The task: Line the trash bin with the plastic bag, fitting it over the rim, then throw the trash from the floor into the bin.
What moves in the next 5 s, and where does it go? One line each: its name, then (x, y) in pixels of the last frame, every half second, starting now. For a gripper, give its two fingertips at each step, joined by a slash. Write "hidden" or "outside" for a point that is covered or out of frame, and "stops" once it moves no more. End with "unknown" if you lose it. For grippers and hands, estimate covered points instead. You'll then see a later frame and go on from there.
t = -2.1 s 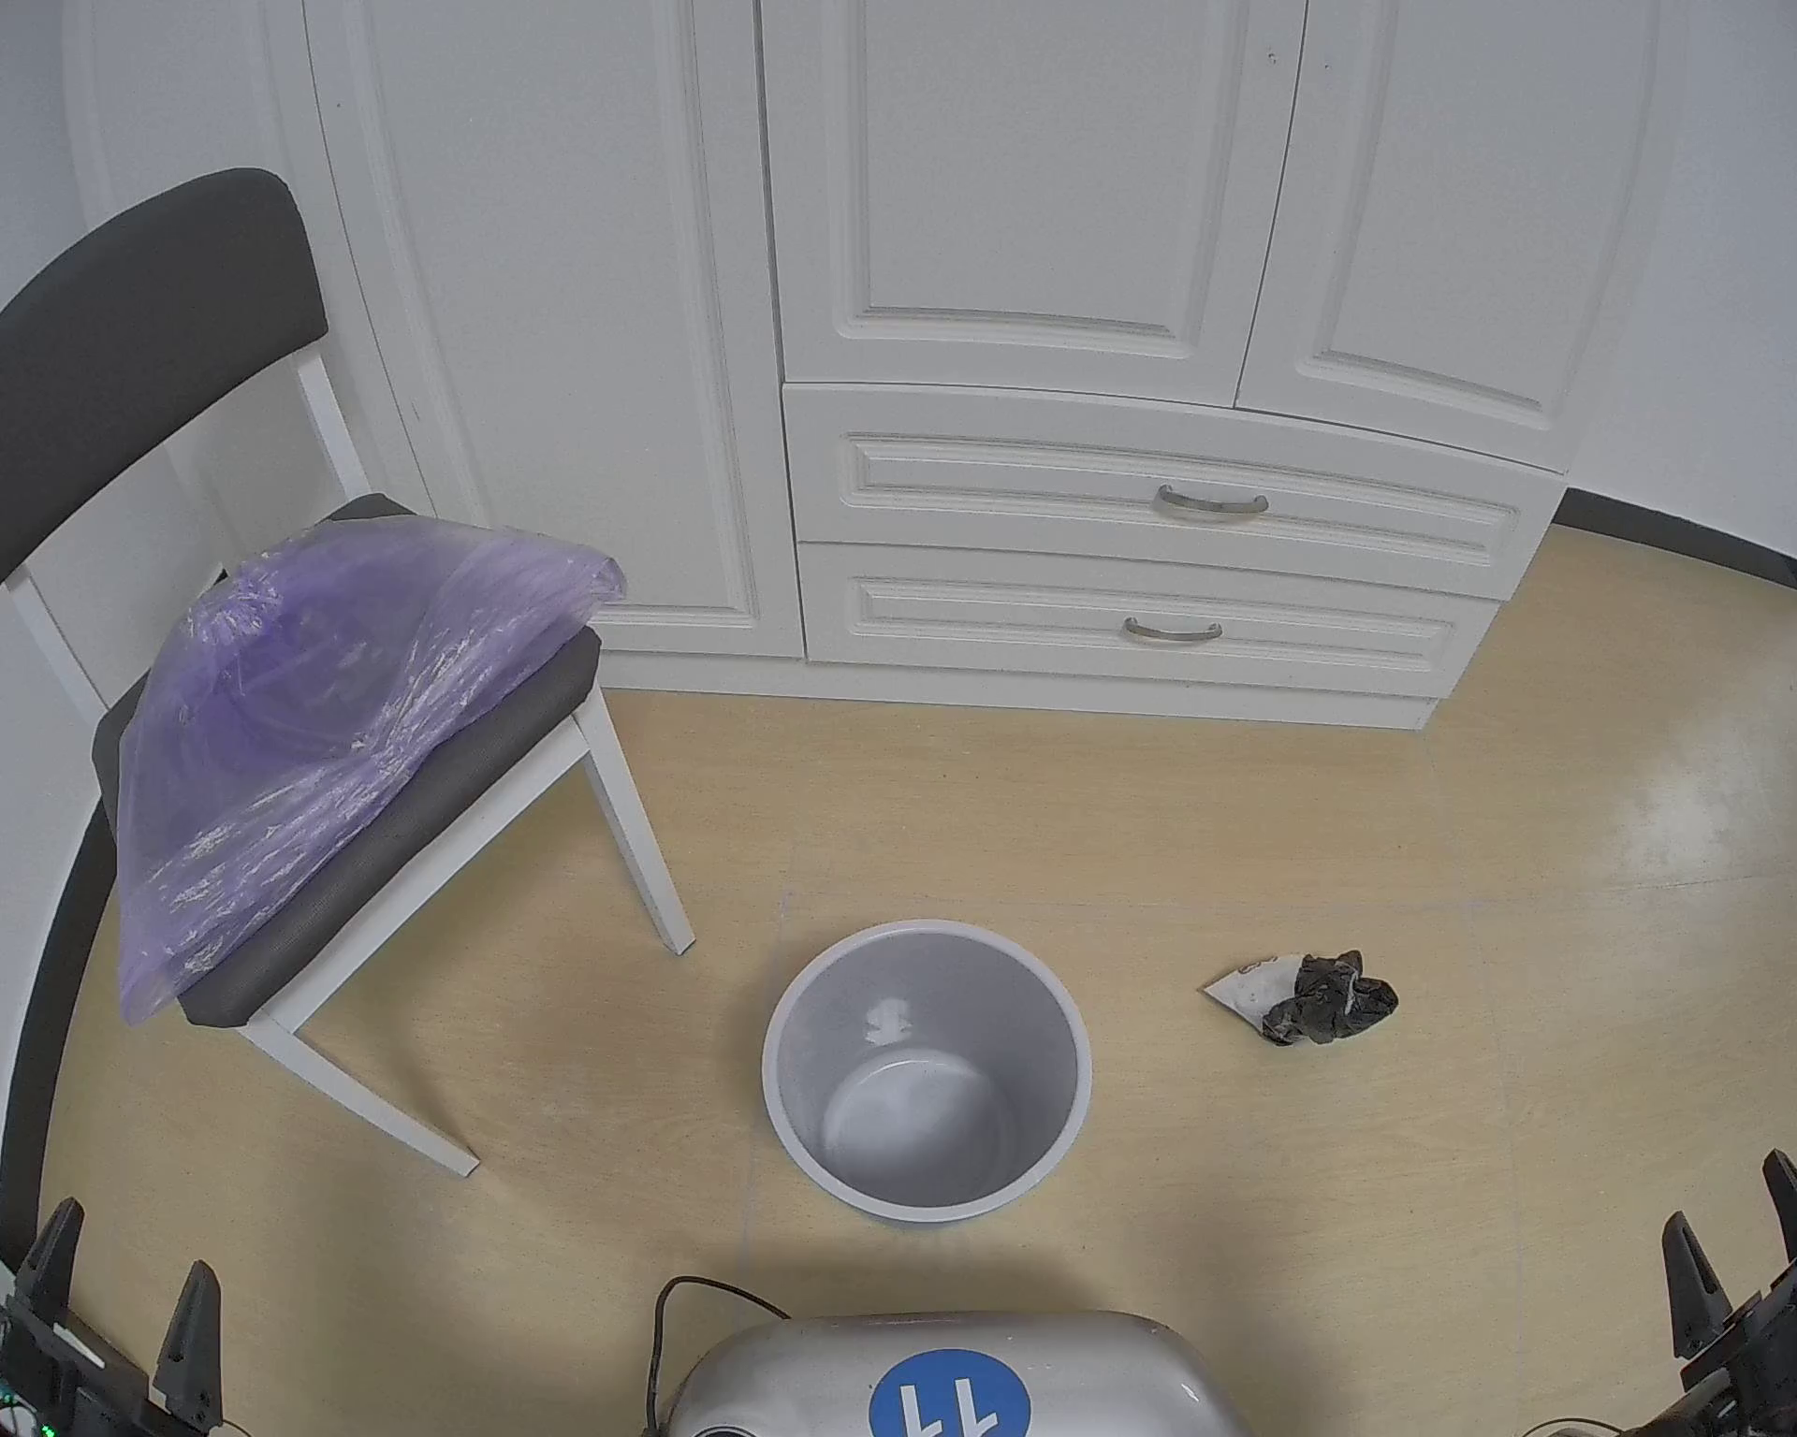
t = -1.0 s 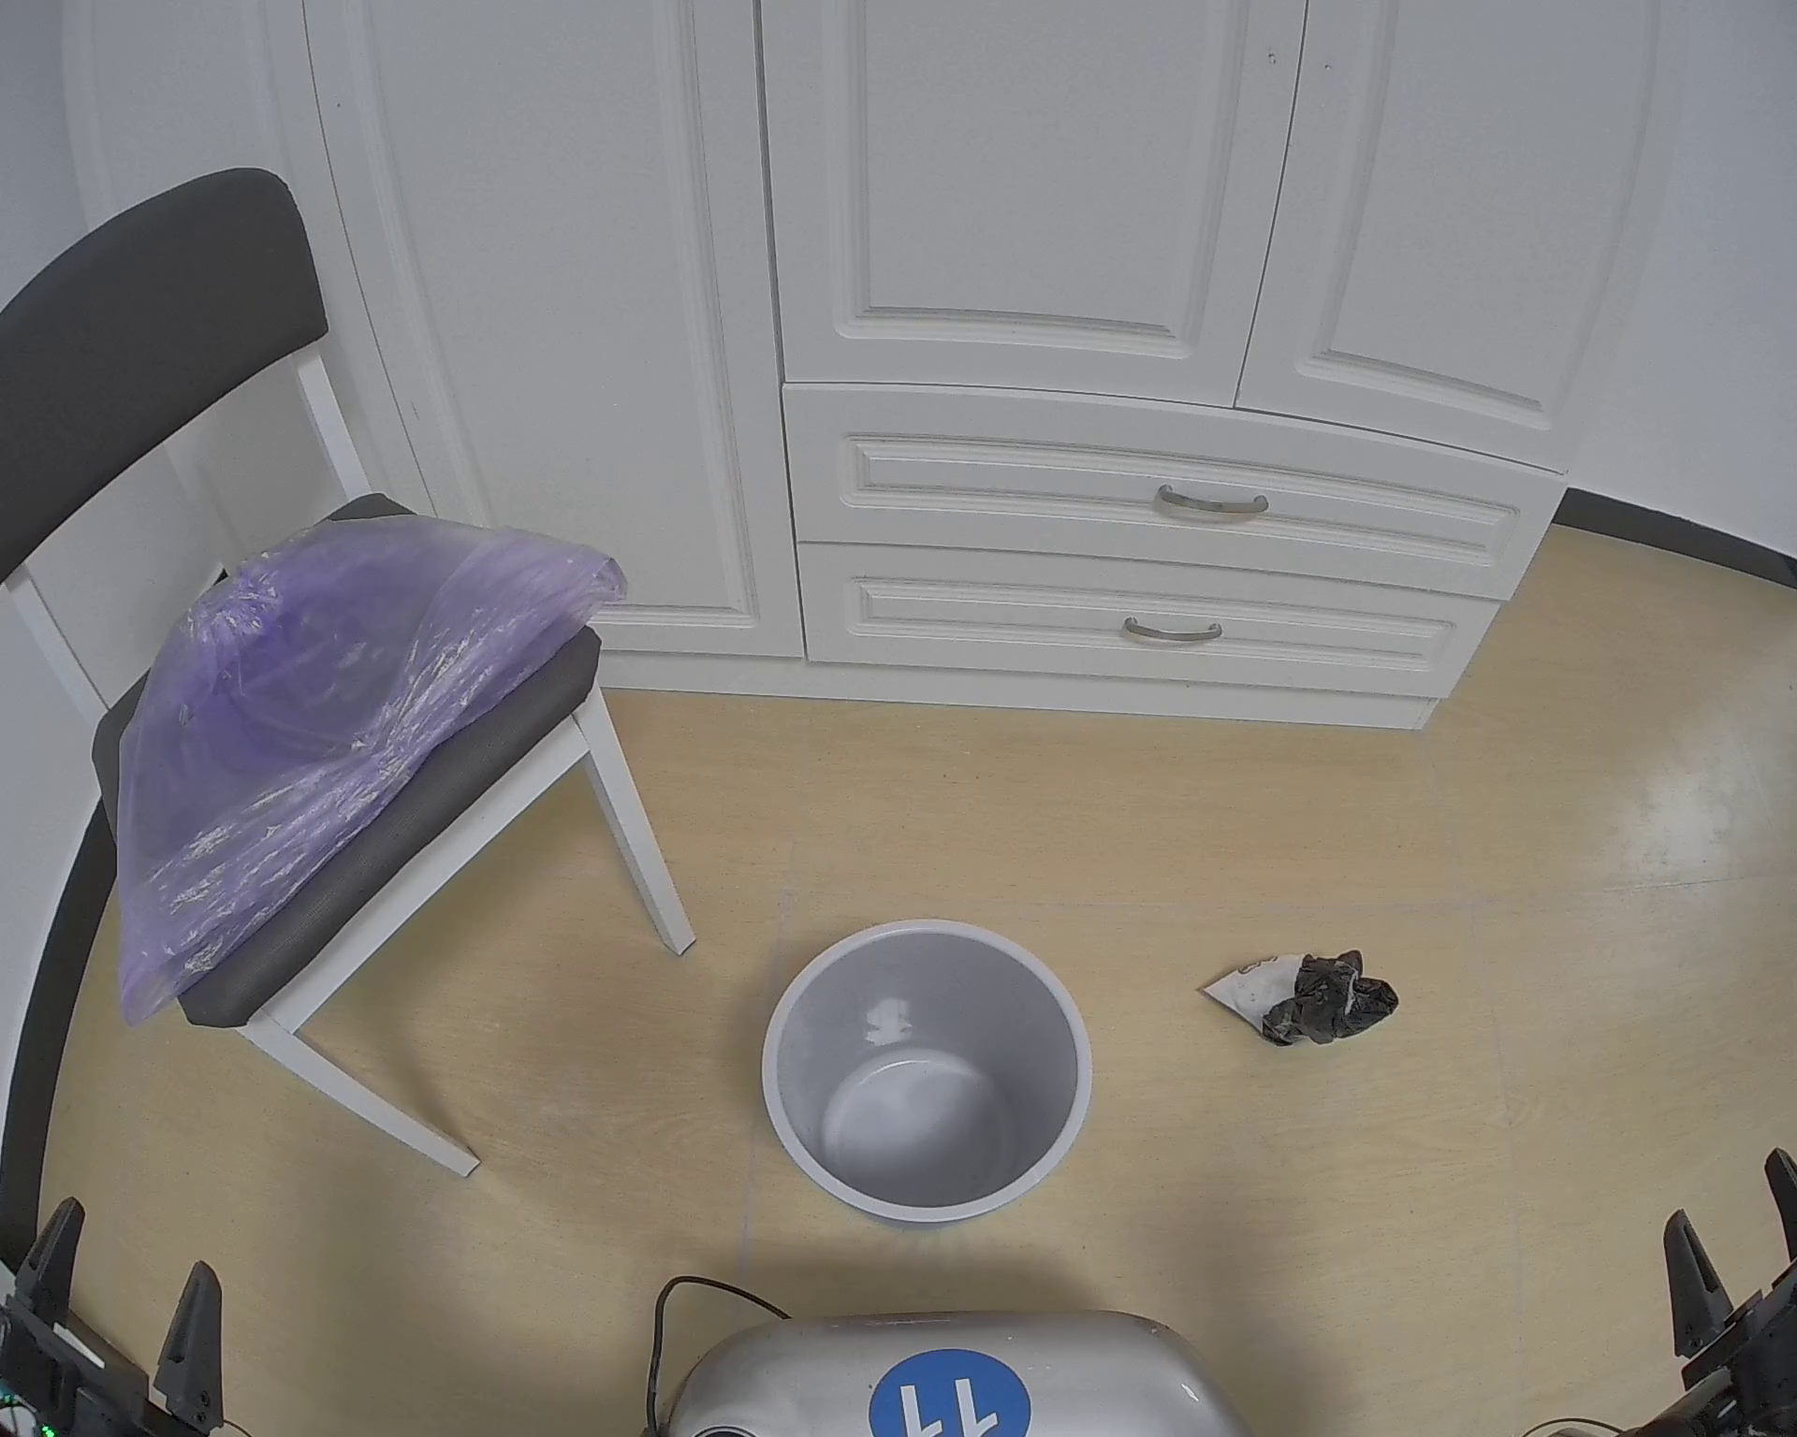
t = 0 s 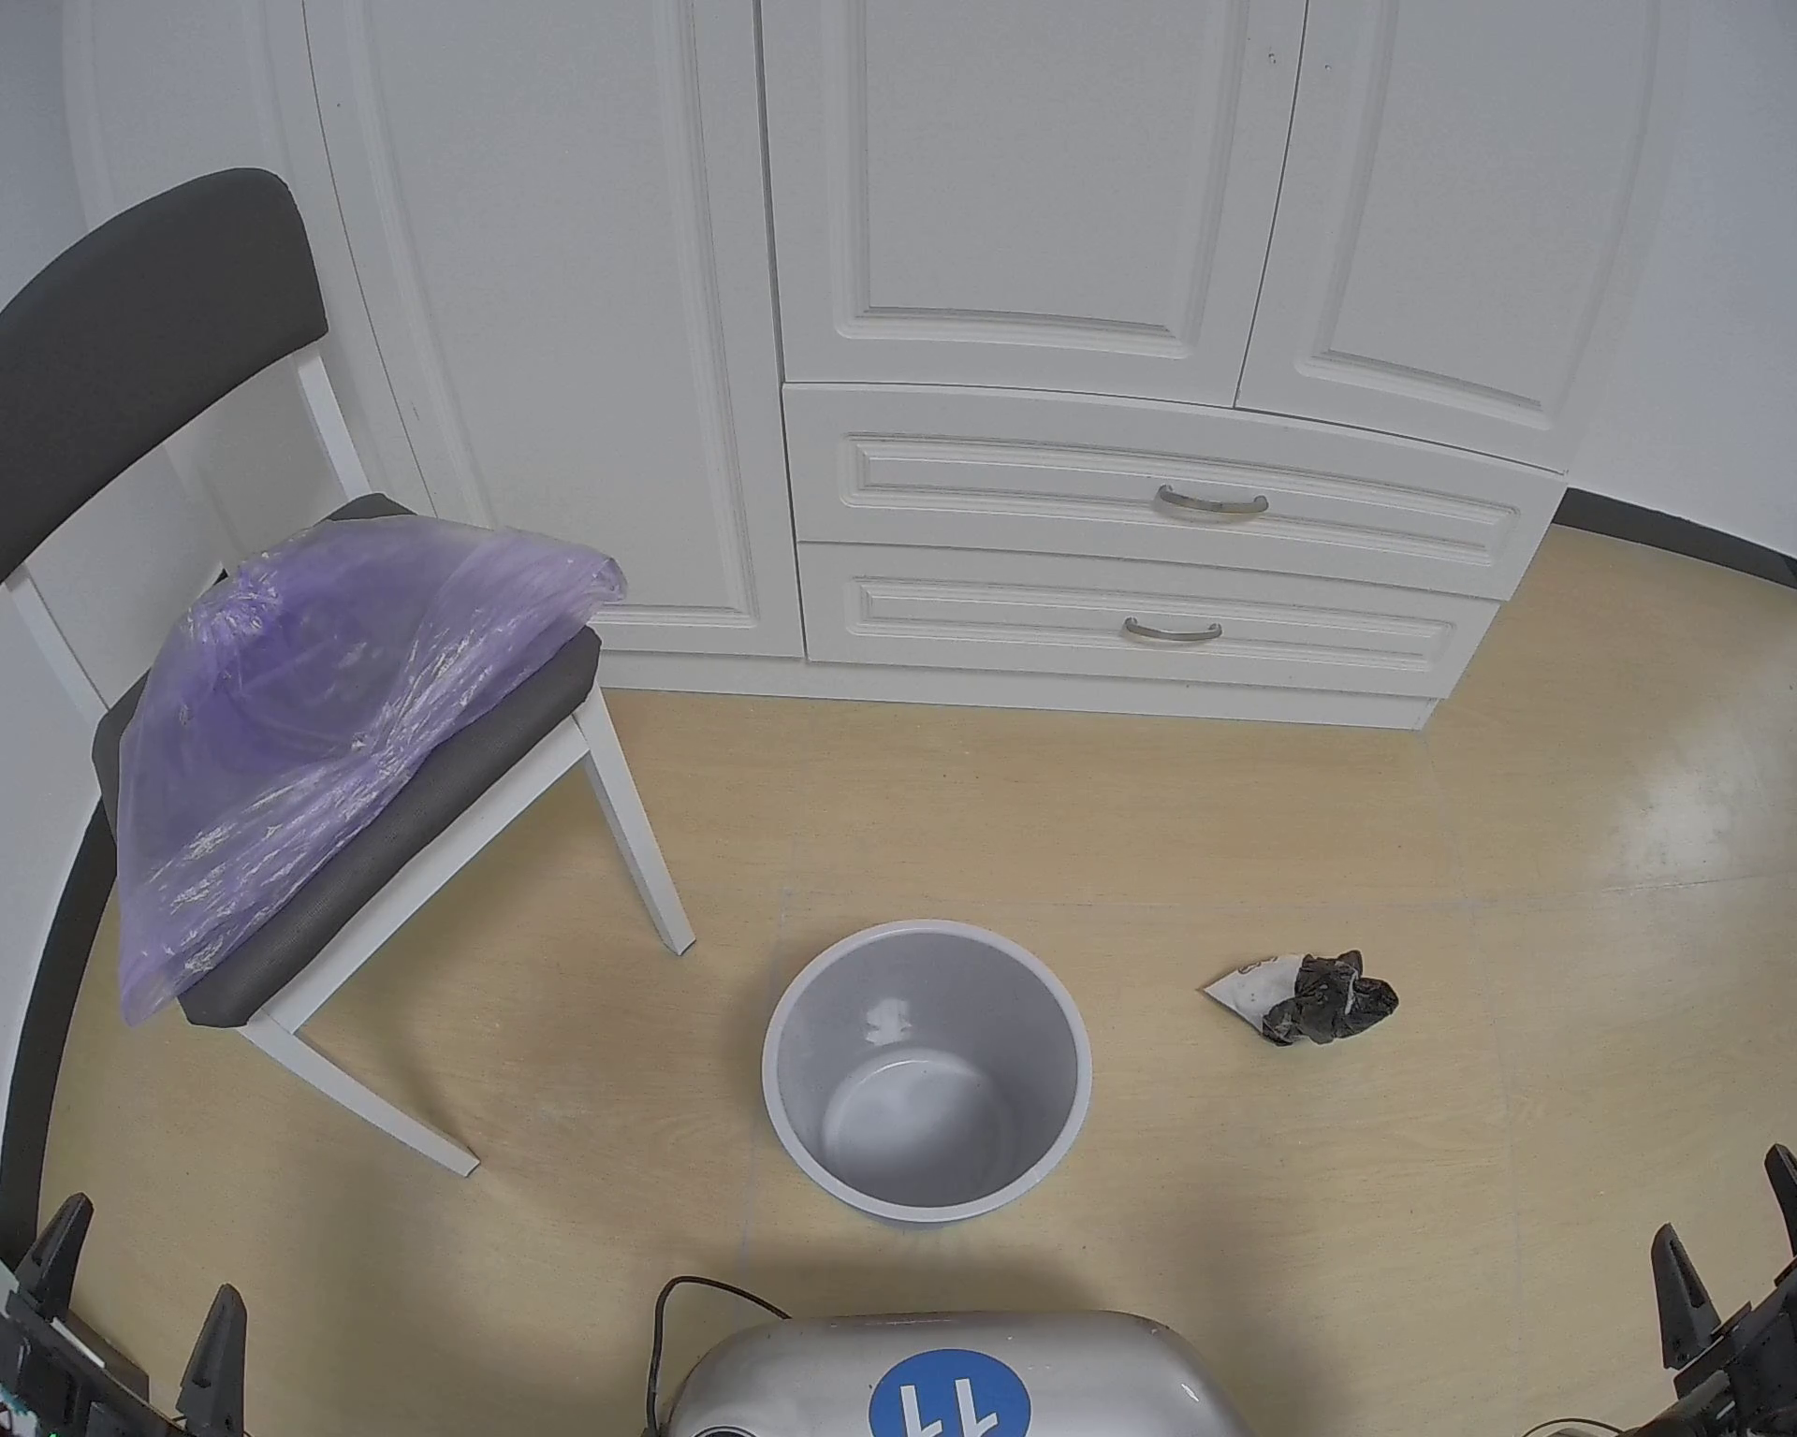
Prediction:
robot's left gripper: (86, 1201)/(227, 1286) (78, 1204)/(202, 1264) outside/(120, 1211) outside/(130, 1214) outside/(69, 1144) outside/(86, 985) outside/(94, 953) (7, 937)/(116, 1037) (10, 903)/(113, 991) (28, 950)/(135, 1029) (31, 953)/(142, 1035)
robot's right gripper: (1665, 1231)/(1769, 1155) (1680, 1215)/(1774, 1156) (1676, 1220)/(1774, 1153) (1680, 1216)/(1780, 1139) (1763, 1136)/outside (1768, 860)/outside (1723, 809)/outside (1681, 828)/(1768, 804) (1665, 835)/(1754, 812) (1666, 817)/(1754, 800) (1671, 814)/(1758, 797)

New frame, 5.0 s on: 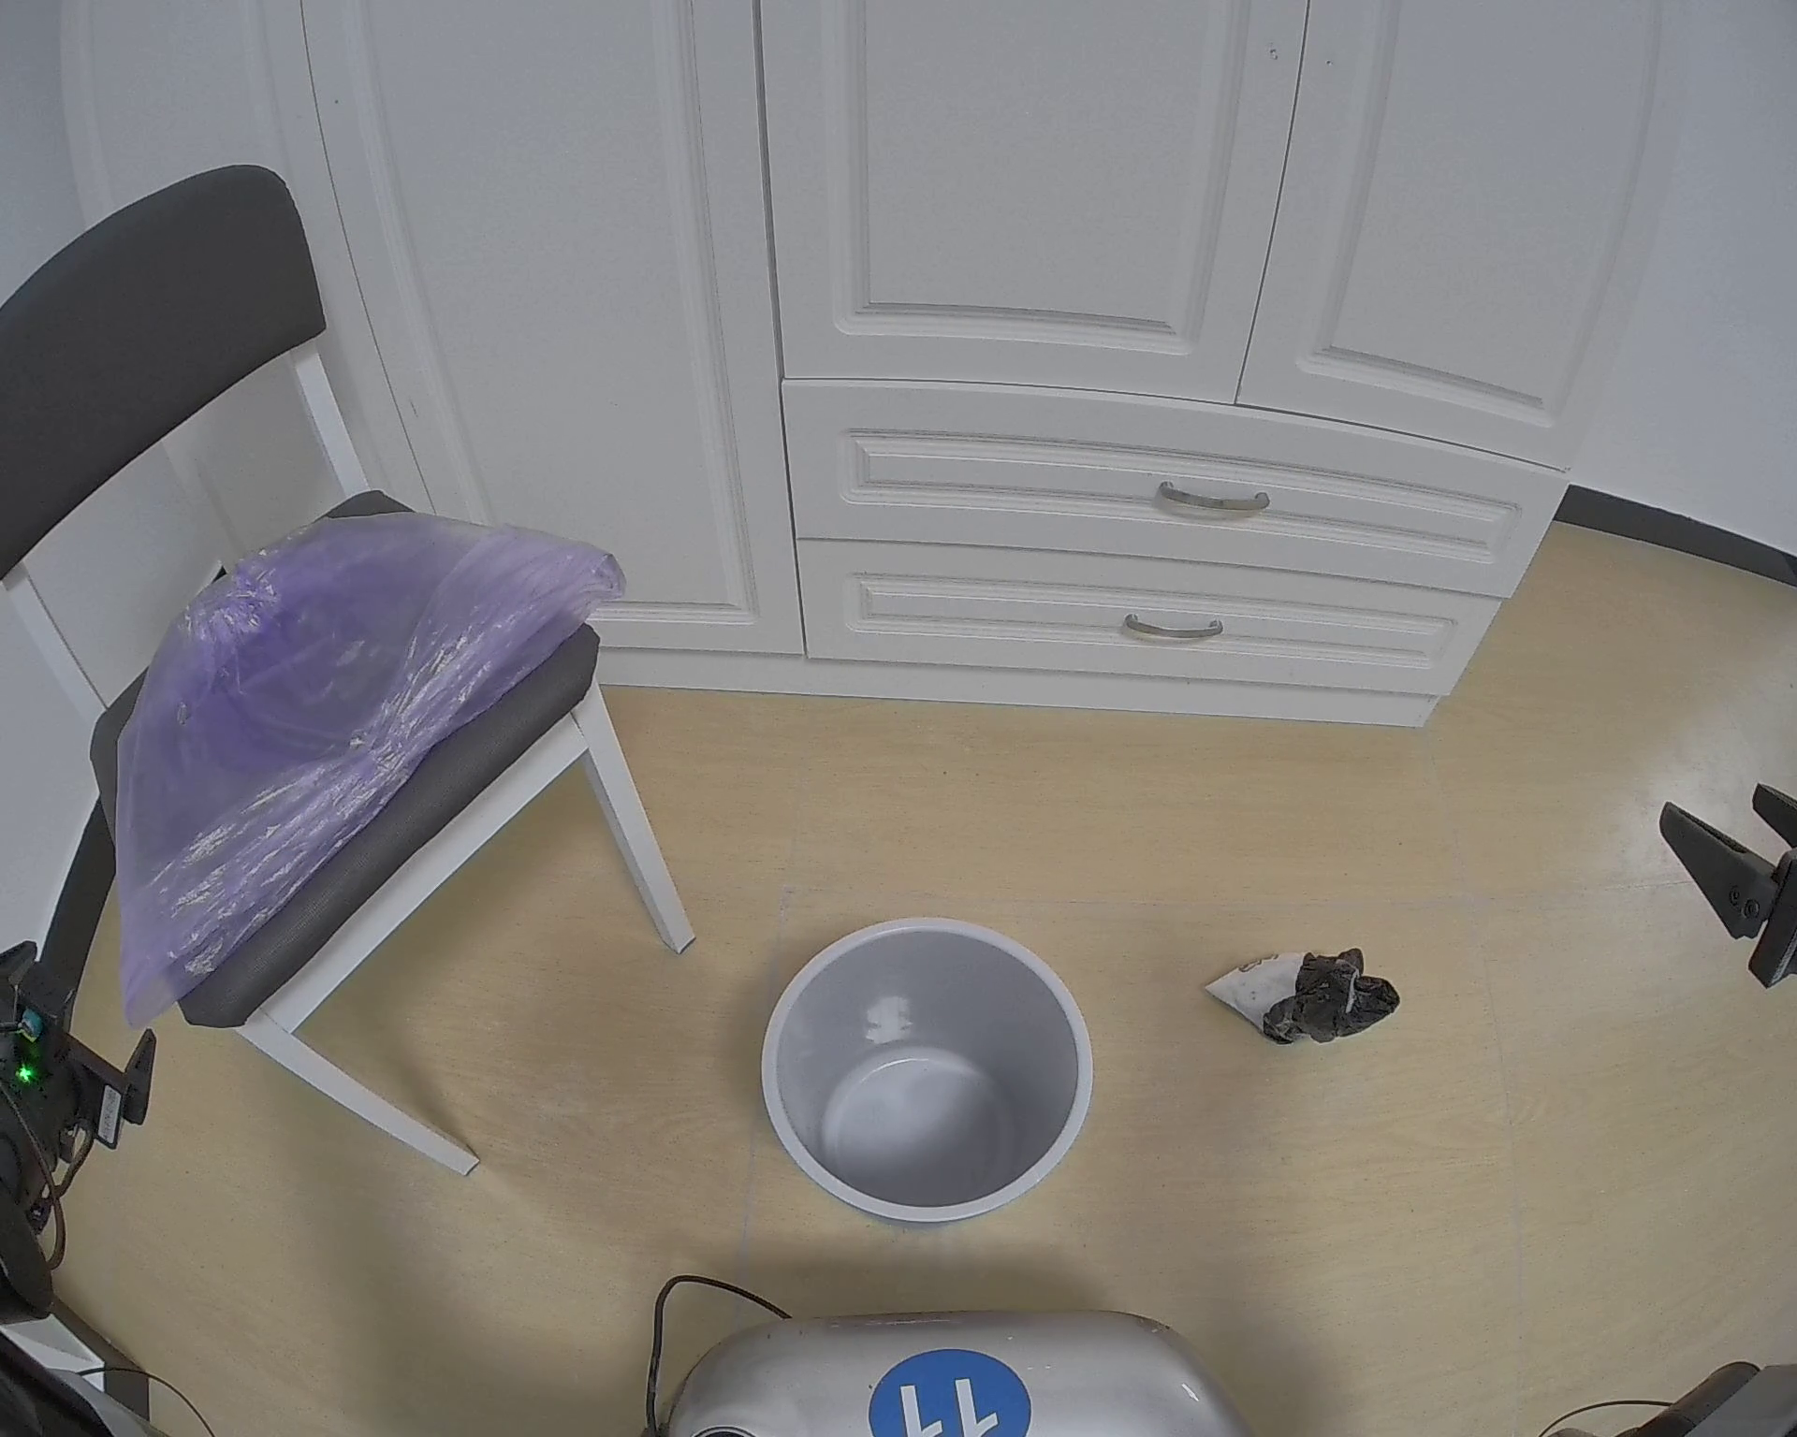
purple plastic bag: (331, 718) (331, 718) (331, 718) (331, 713) (333, 699) (334, 685) (335, 683) (342, 685) (369, 687) (396, 690) (427, 709)
robot's left gripper: (31, 953)/(142, 1035) (38, 926)/(148, 995) (36, 924)/(145, 970) (48, 939)/(150, 947) (43, 867)/(142, 865) (44, 844)/(137, 840) (107, 847)/(113, 847) (127, 833)/(133, 833) (185, 770)/(192, 771) (174, 695)/(181, 696) (247, 567)/(255, 568)
robot's right gripper: (1671, 814)/(1758, 797) (1669, 817)/(1756, 799) (1666, 823)/(1754, 804) (1670, 820)/(1756, 802) (1675, 793)/(1761, 777) (1664, 806)/(1752, 789) (1659, 816)/(1747, 798) (1653, 829)/(1743, 804) (1601, 915)/(1701, 856) (1598, 932)/(1700, 860) (1595, 781)/(1695, 722)

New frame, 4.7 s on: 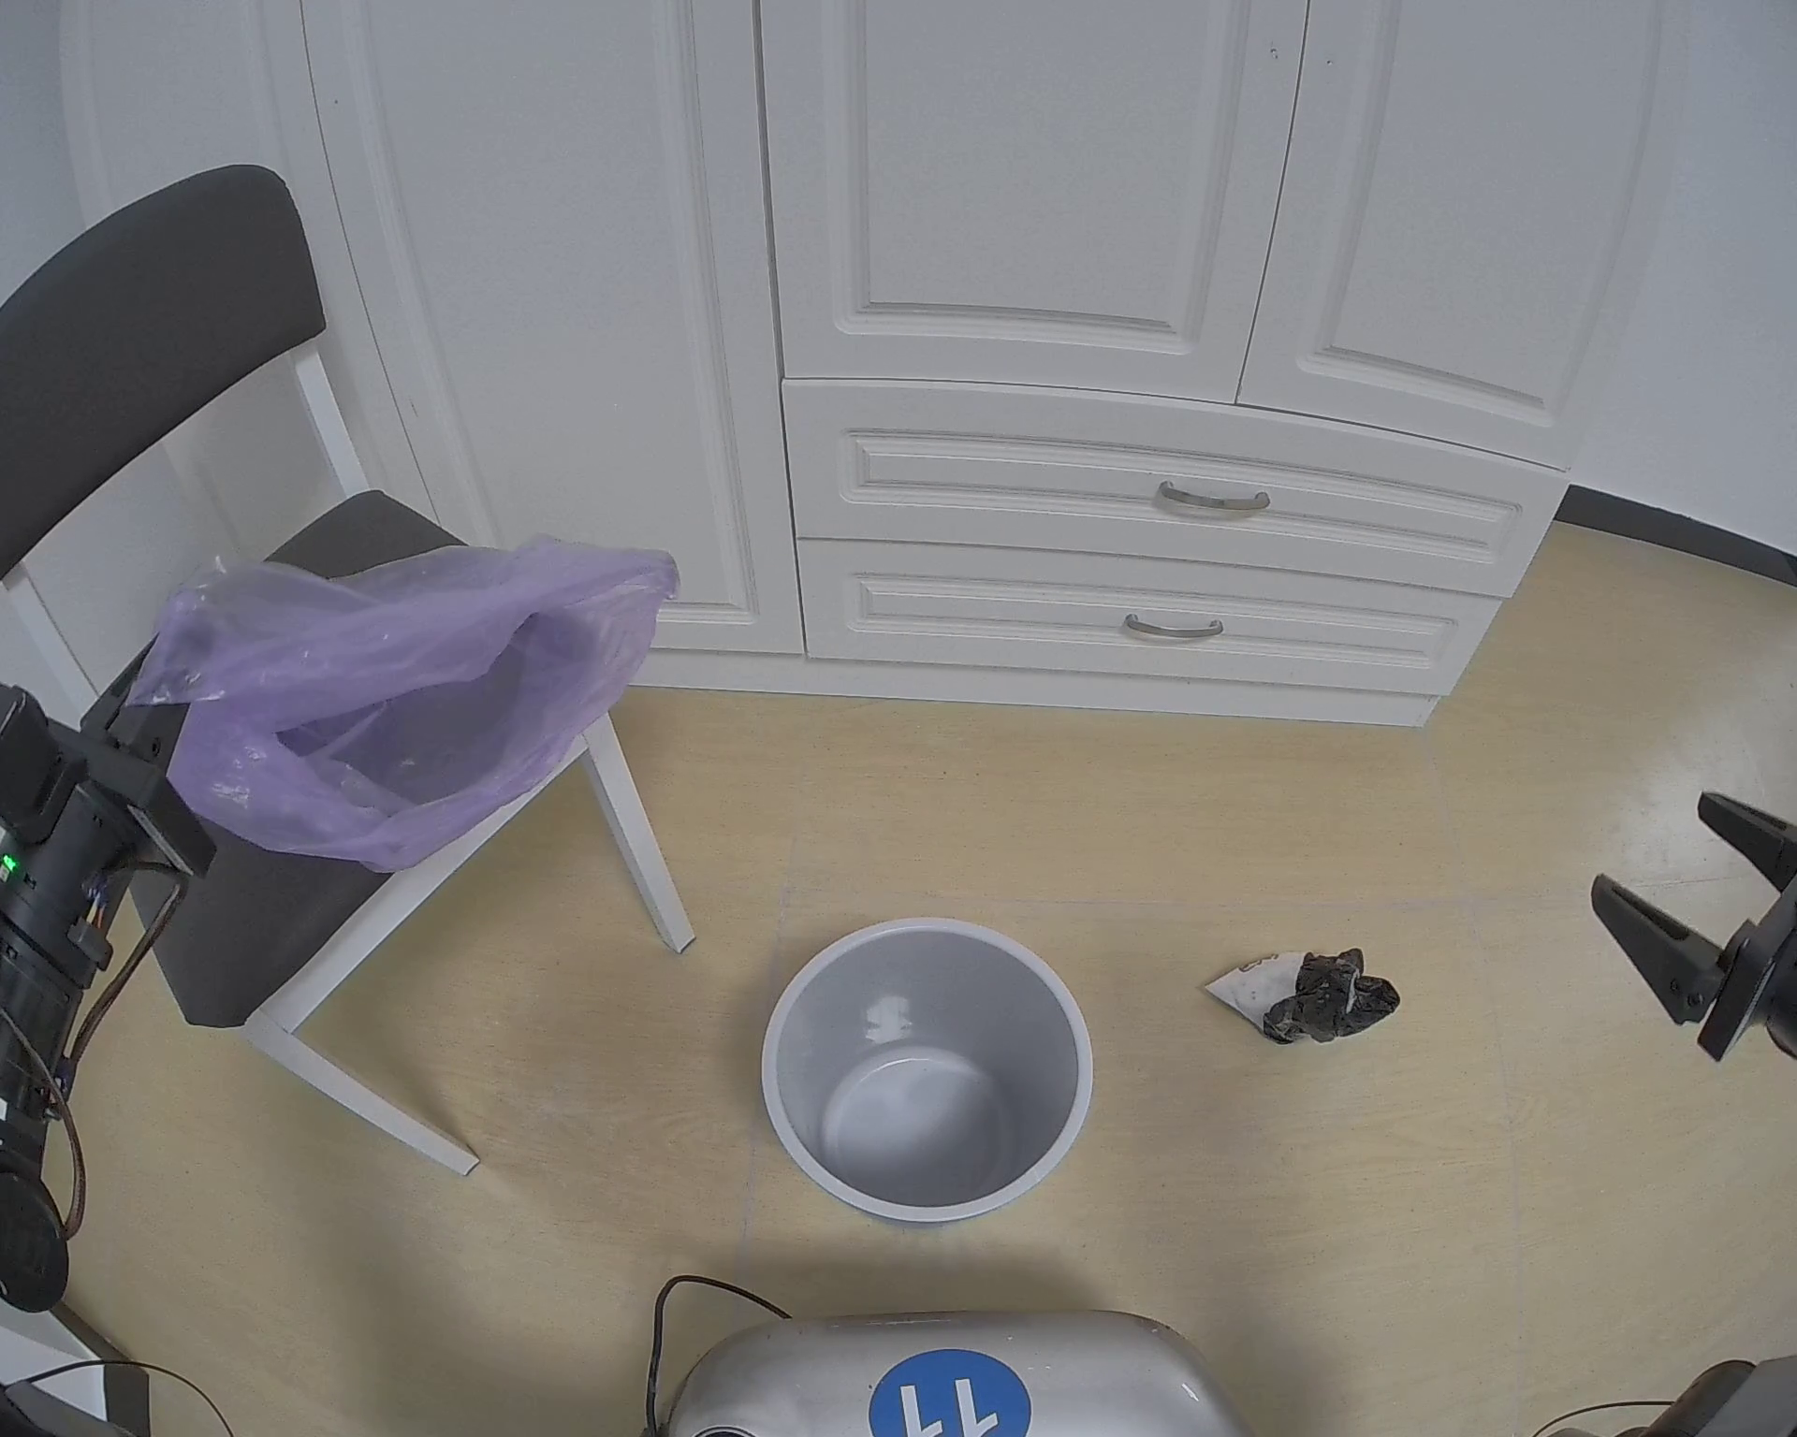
purple plastic bag: (407, 690) (440, 722) (472, 753) (480, 777) (451, 791) (421, 806) (354, 731) (340, 722) (345, 749) (354, 772) (357, 766)
robot's left gripper: (193, 617)/(201, 619) (263, 580)/(271, 581) (220, 516)/(229, 516) (196, 473)/(204, 473) (191, 452)/(199, 452) (145, 418)/(153, 417) (30, 362)/(36, 360) (7, 353)/(12, 350) (5, 352)/(10, 349) stops
robot's right gripper: (1604, 884)/(1703, 805) (1605, 670)/(1716, 660) (1364, 877)/(1518, 802) (1249, 1051)/(1413, 945) (1111, 1013)/(1294, 926) (941, 957)/(1147, 980) (801, 1094)/(1030, 1099) (769, 1163)/(973, 1146) (741, 1096)/(942, 1097) (724, 1030)/(916, 1048) (735, 1010)/(911, 1022)

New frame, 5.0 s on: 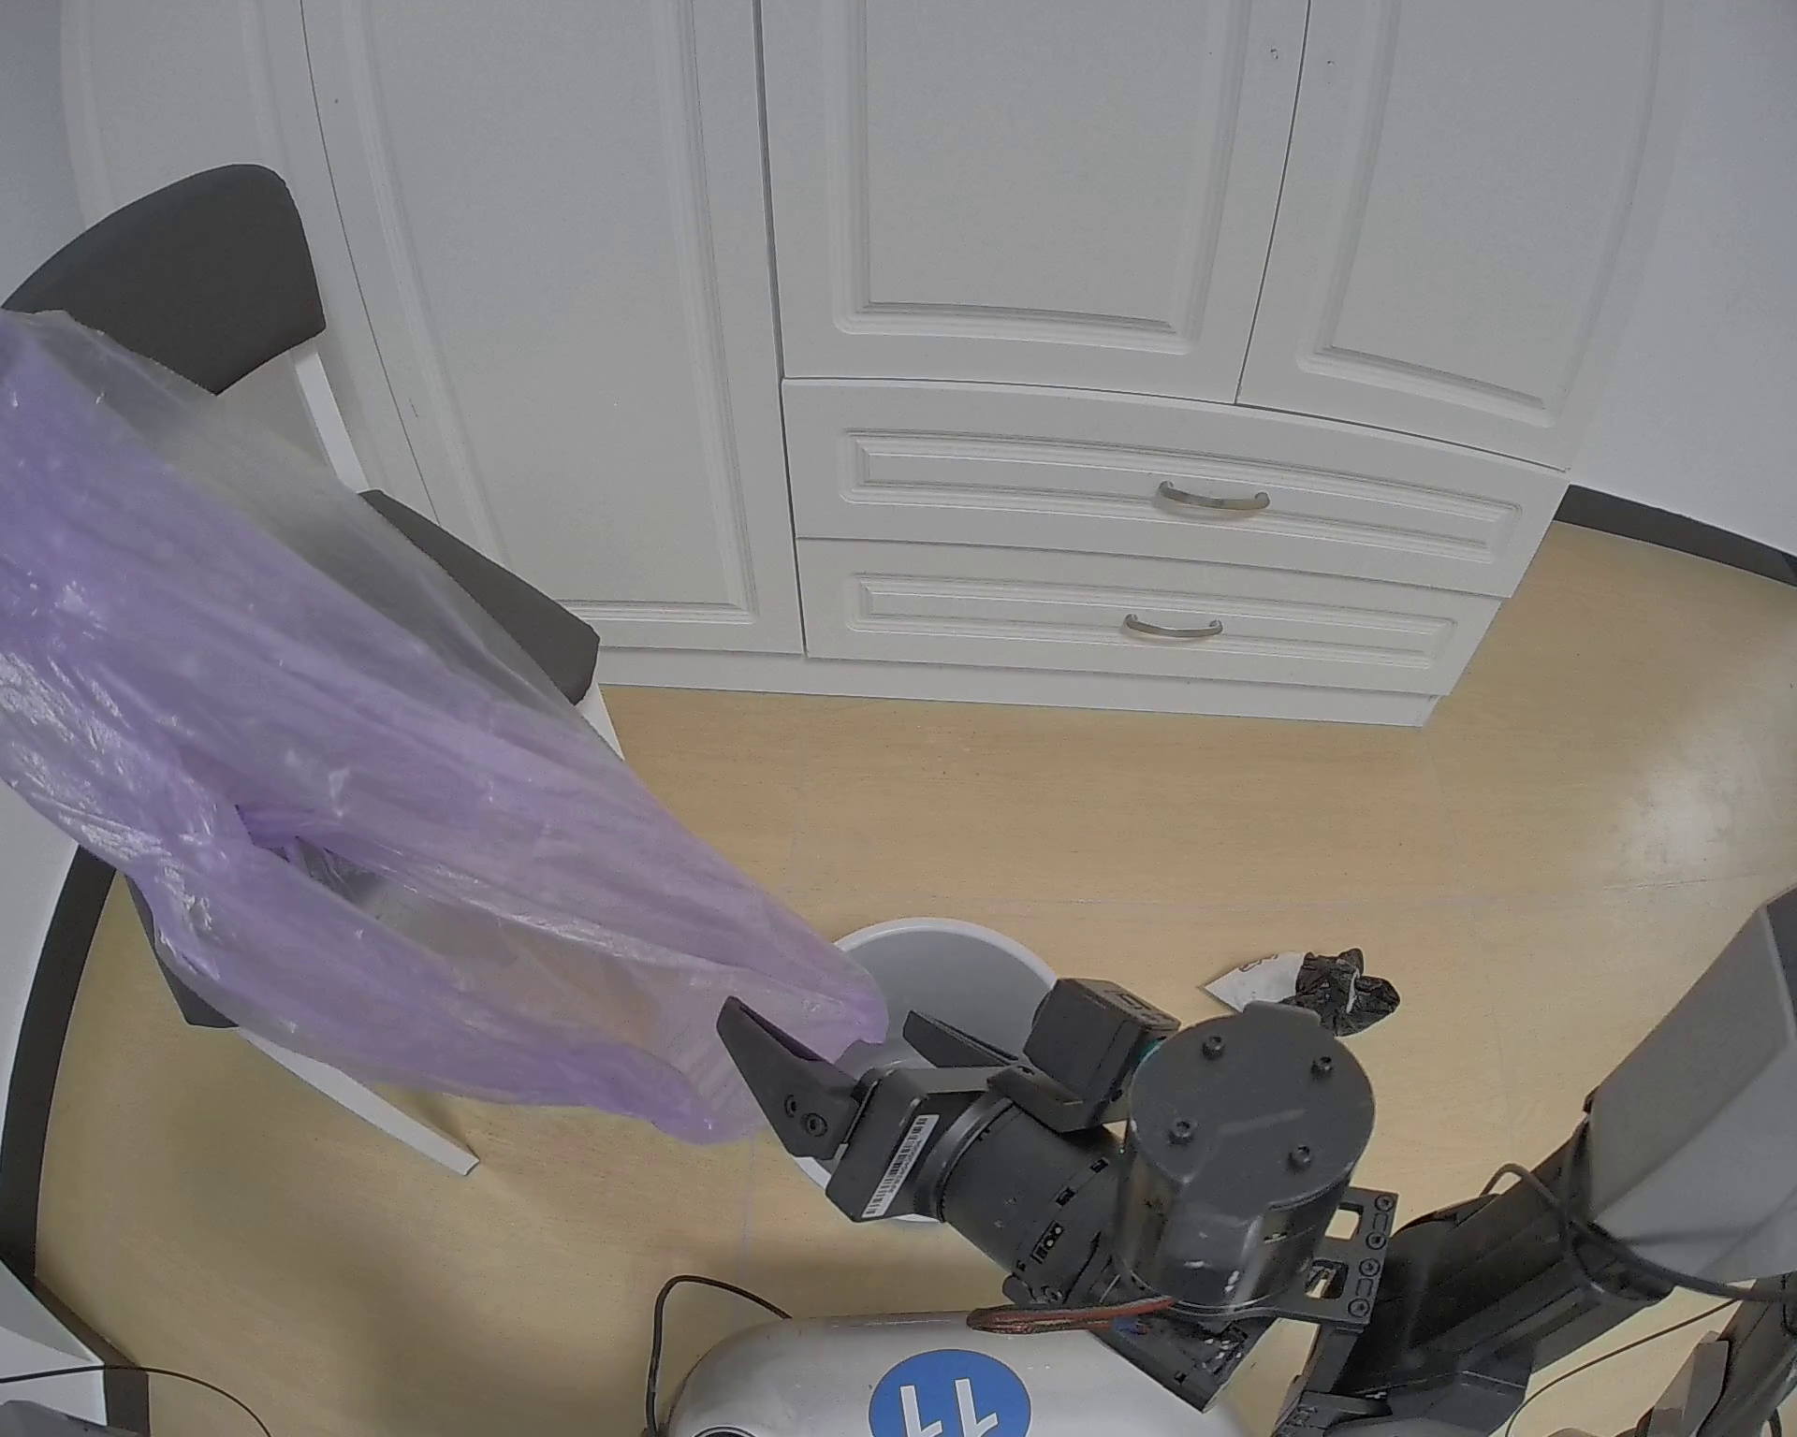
purple plastic bag: (357, 766) (350, 754) (350, 750) (358, 769) (359, 792) (359, 814) stops
robot's left gripper: (6, 338)/(10, 334) outside/(3, 326) outside outside outside stops
robot's right gripper: (735, 1010)/(911, 1022) (736, 1016)/(899, 1026) (722, 1094)/(874, 1092) (717, 1054)/(877, 1049) (746, 1017)/(908, 1009) (710, 1042)/(869, 1029) (698, 1058)/(858, 1042) (711, 1046)/(873, 1028) stops

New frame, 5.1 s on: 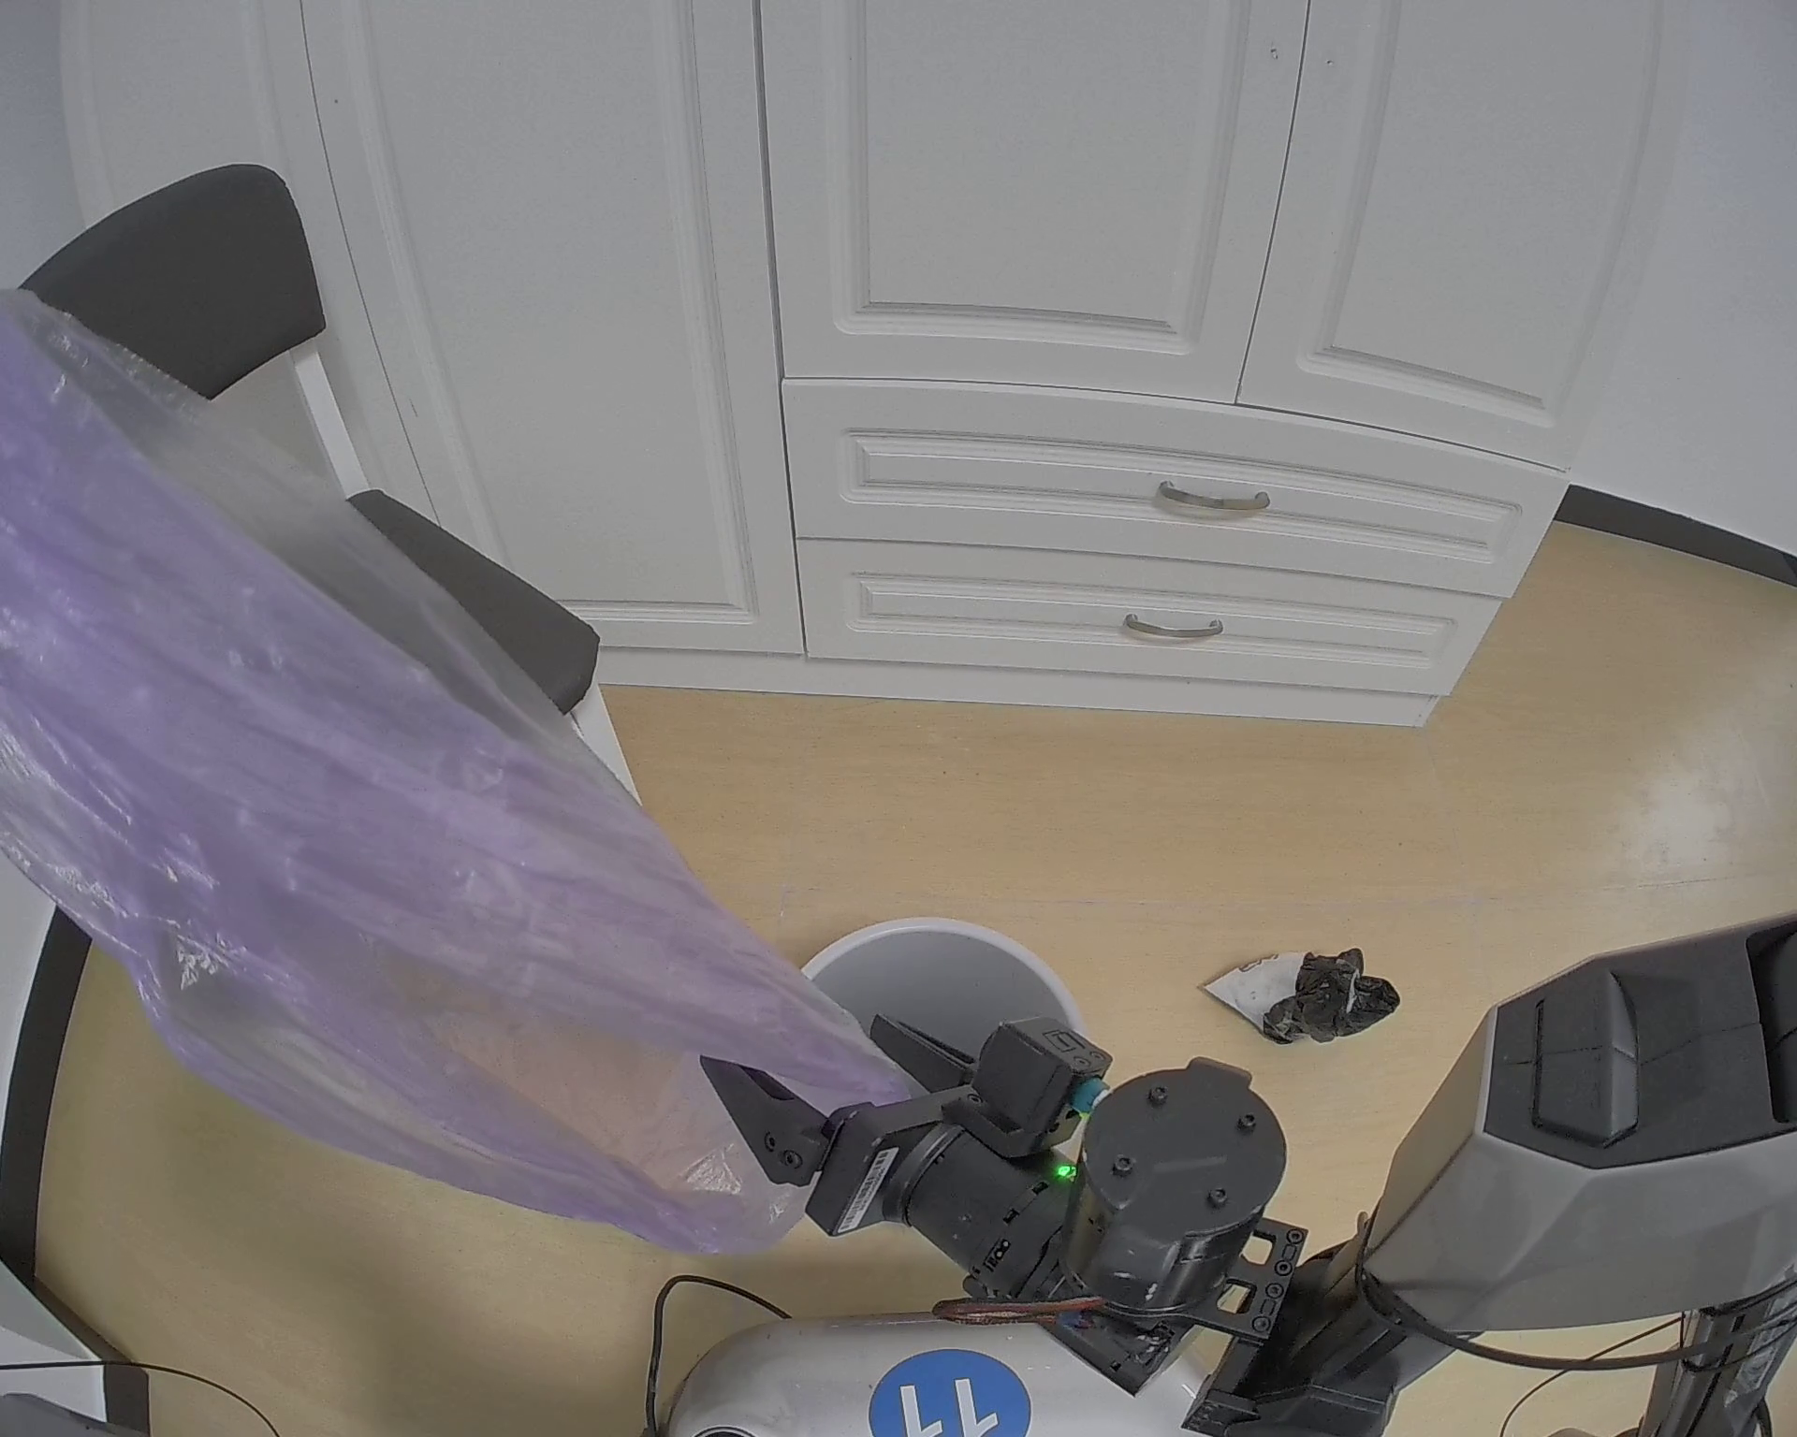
purple plastic bag: (365, 814) (371, 805) (387, 815) (484, 880) (632, 959) (780, 1037) (898, 1082) (878, 1028) (850, 1024) (838, 1027) (845, 989)
robot's left gripper: outside outside outside (102, 480)/(107, 483) (254, 723)/(264, 733) (383, 932)/(395, 945) (395, 943)/(405, 955) (351, 886)/(361, 896) (316, 857)/(326, 866) (294, 848)/(304, 858) (265, 836)/(276, 845)
robot's right gripper: (716, 1044)/(878, 1025) (791, 1035)/(816, 1032) (800, 1035)/(808, 1034) (911, 1082)/(920, 1077) (1102, 1069)/(1110, 1061) (1289, 1019)/(1297, 1008) (1374, 922)/(1383, 913) (1423, 890)/(1431, 883) (1404, 941)/(1412, 934) (1389, 959)/(1397, 952) (1424, 937)/(1431, 931)

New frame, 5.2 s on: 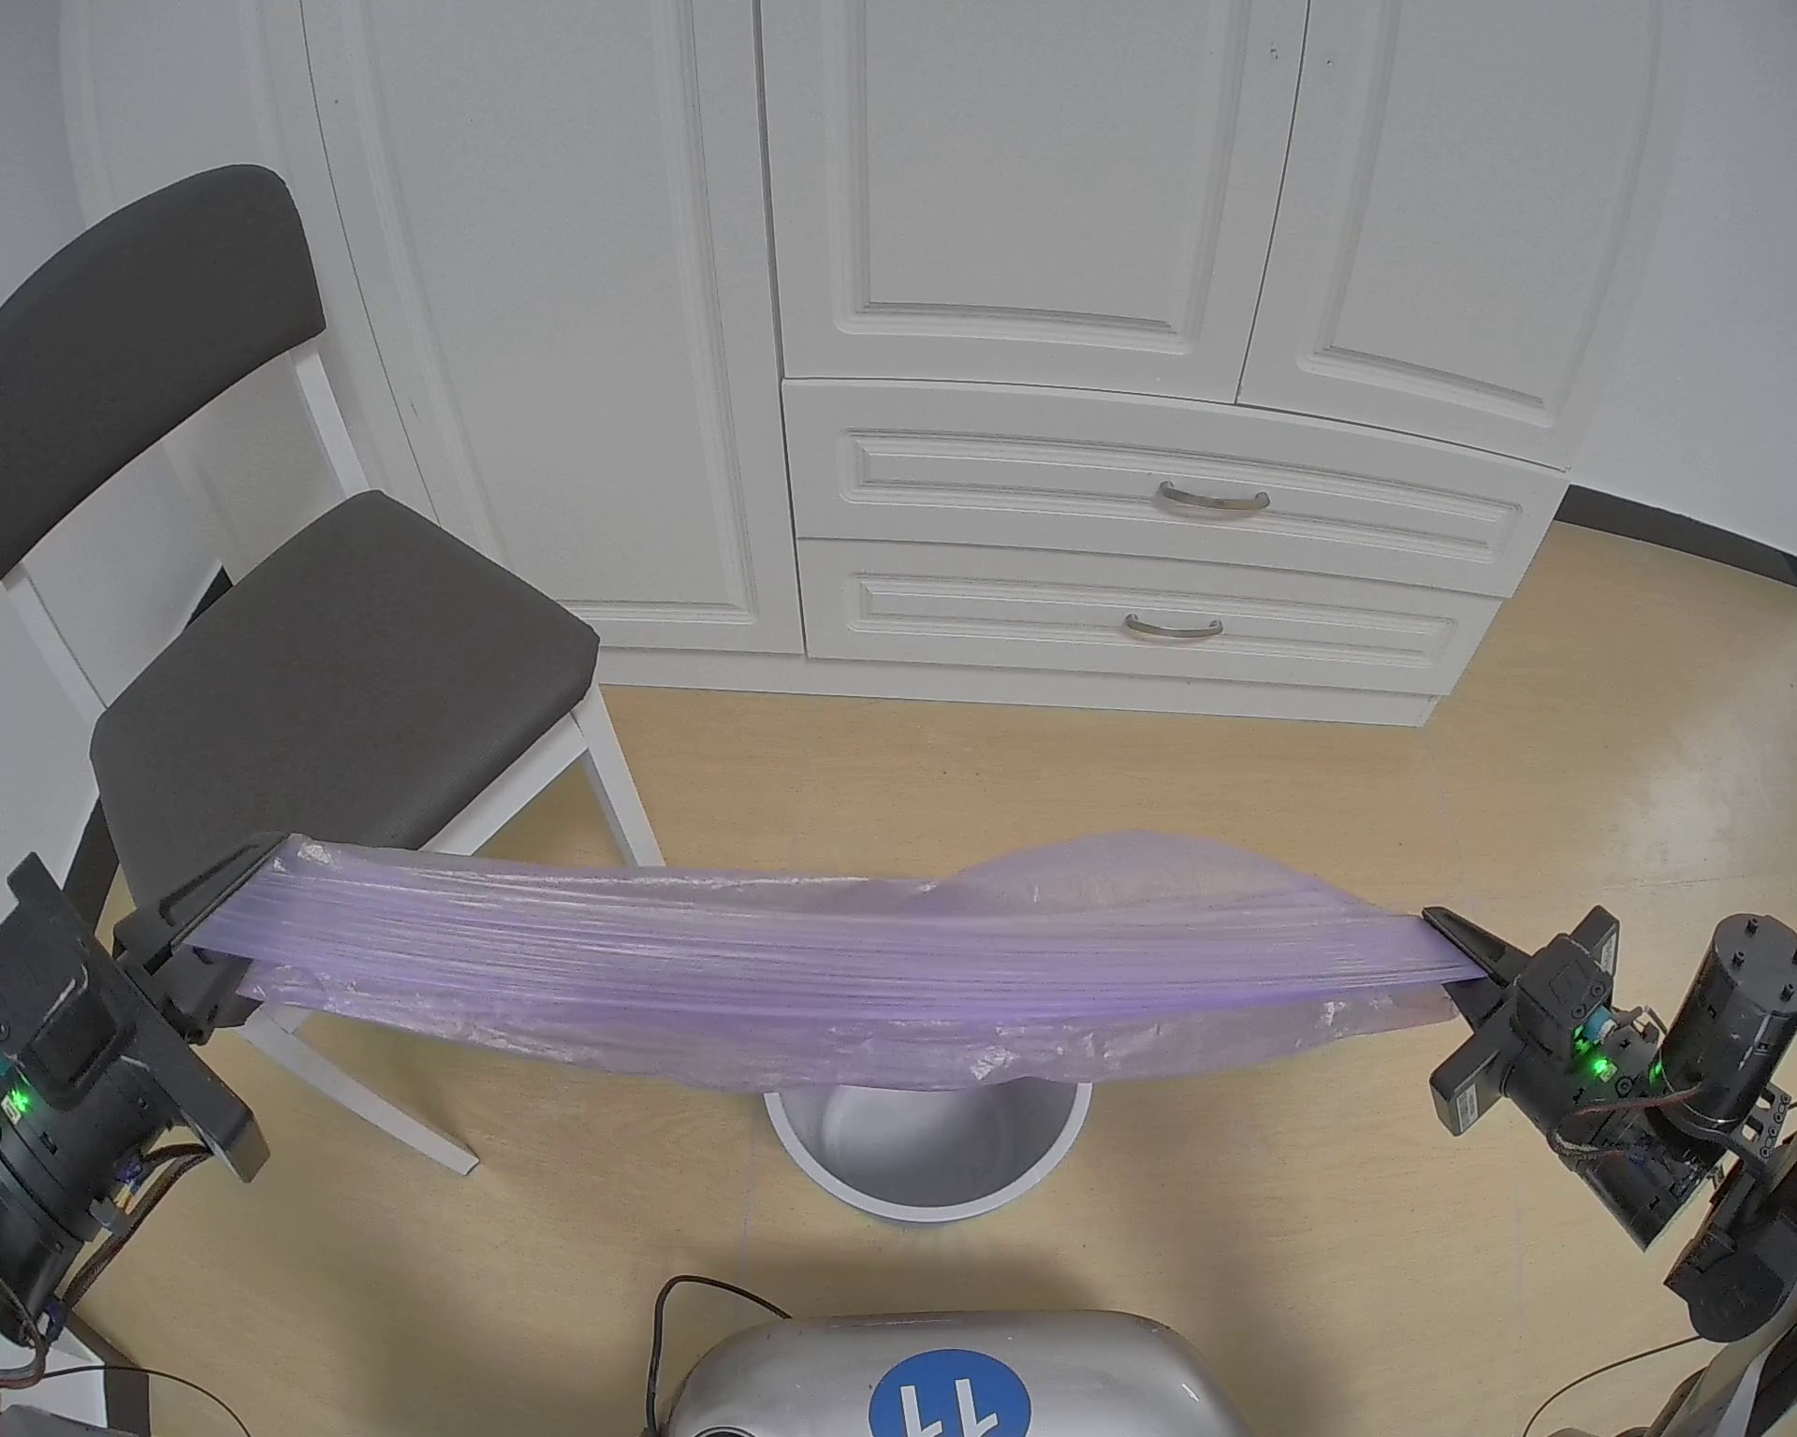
purple plastic bag: (851, 966) (845, 985) (864, 992) (893, 1008) (927, 1033) (969, 1047) (1016, 1089) (1061, 1110) (1036, 1078) (986, 1055) (1015, 1052)
robot's left gripper: (259, 832)/(269, 842) (258, 835)/(268, 844) (287, 853)/(297, 863) (367, 883)/(378, 894) (458, 876)/(469, 887) (577, 834)/(589, 844) (722, 820)/(736, 829) (913, 879)/(927, 885) (986, 795)/(1000, 801) (990, 779)/(1003, 784) (1002, 766)/(1015, 769)
robot's right gripper: (1441, 927)/(1449, 921) (1447, 925)/(1454, 919) (1443, 929)/(1451, 923) (1435, 911)/(1442, 905) (1409, 883)/(1417, 876) (1361, 906)/(1369, 899) (1281, 976)/(1290, 966) (1196, 1019)/(1205, 1009) (1111, 957)/(1121, 947) (1059, 872)/(1070, 865) (1111, 873)/(1120, 867)

